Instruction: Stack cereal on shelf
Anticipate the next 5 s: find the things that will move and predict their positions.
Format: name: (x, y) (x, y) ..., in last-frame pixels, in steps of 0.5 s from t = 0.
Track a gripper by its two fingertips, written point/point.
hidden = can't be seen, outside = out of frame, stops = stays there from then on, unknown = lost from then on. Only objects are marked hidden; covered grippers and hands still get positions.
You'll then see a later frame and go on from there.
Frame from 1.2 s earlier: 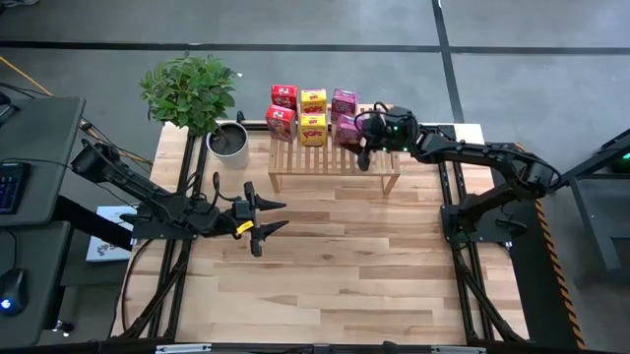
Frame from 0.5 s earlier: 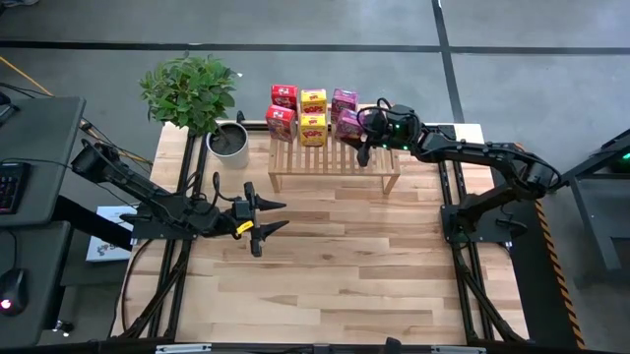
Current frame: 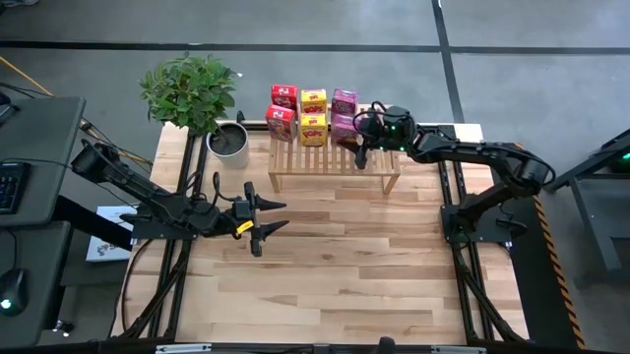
robot's left gripper: (287, 206)/(289, 221) (287, 206)/(289, 220) (287, 200)/(290, 214) (287, 200)/(290, 214) (287, 202)/(290, 216) (287, 198)/(291, 212) (287, 198)/(290, 213) (287, 201)/(290, 216) (274, 197)/(274, 199) (259, 200)/(259, 201) (257, 197)/(257, 197)
robot's right gripper: (337, 141)/(341, 130) (338, 142)/(343, 127) (342, 147)/(348, 128) (362, 147)/(370, 128) (380, 172)/(385, 155) (393, 168)/(394, 151) (381, 187)/(382, 167) (378, 185)/(381, 168) (381, 175)/(381, 173) (380, 182)/(380, 182) (390, 196)/(390, 196)

